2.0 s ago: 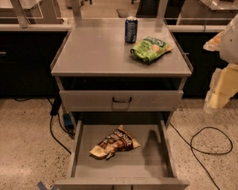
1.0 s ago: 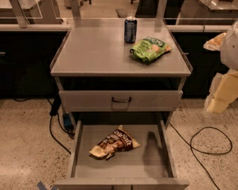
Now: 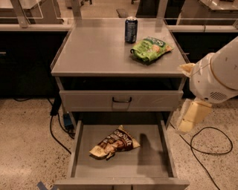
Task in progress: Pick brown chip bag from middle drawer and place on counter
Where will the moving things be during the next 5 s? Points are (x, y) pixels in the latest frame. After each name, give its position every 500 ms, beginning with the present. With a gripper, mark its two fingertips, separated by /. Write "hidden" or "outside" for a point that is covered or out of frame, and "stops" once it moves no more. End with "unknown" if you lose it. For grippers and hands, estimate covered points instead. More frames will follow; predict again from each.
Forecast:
robot gripper: (179, 68)/(179, 132) (171, 80)/(172, 142) (160, 95)/(160, 154) (156, 101)/(157, 157) (153, 106)/(153, 159) (148, 112)/(149, 162) (141, 118)/(144, 164) (136, 119)/(138, 165) (133, 121)/(135, 165) (127, 122)/(130, 163) (118, 123)/(123, 160)

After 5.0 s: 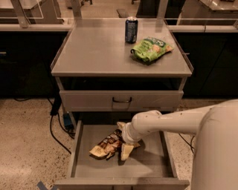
brown chip bag: (115, 143) (115, 143) (115, 143) (115, 143) (115, 143) (115, 143) (114, 141) (115, 142) (116, 143) (119, 144) (124, 144)
robot gripper: (118, 123)/(123, 160) (116, 123)/(121, 159) (116, 122)/(119, 158) (115, 126)/(117, 161) (115, 128)/(116, 159) (116, 132)/(115, 154) (116, 137)/(114, 148) (117, 138)/(115, 146) (119, 137)/(117, 146) (123, 136)/(121, 145) (129, 135)/(127, 144)

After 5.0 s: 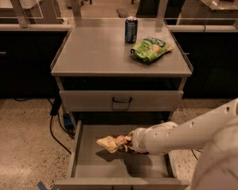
brown chip bag: (124, 144) (125, 140) (126, 138) (128, 133) (130, 121) (130, 111) (126, 106) (125, 95) (122, 80) (115, 57) (108, 43)
robot gripper: (129, 135)/(127, 144) (132, 131)/(130, 141) (133, 129)/(131, 140) (135, 124)/(132, 135) (136, 109)/(133, 120) (133, 97)/(131, 108) (129, 91)/(128, 103) (127, 79)/(128, 92) (125, 63)/(125, 77) (117, 41)/(119, 54) (110, 27)/(113, 40)

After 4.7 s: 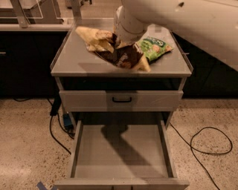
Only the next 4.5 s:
brown chip bag: (113, 49) (106, 40) (99, 40) (96, 43) (96, 44) (96, 44) (95, 46) stops
robot gripper: (114, 33)/(117, 46) (107, 24)/(111, 37) (101, 24)/(105, 36) (97, 28)/(101, 40) (97, 29)/(101, 40) (97, 28)/(101, 40) (93, 20)/(105, 49) (90, 12)/(109, 58) (94, 6)/(111, 52) (97, 0)/(114, 47)

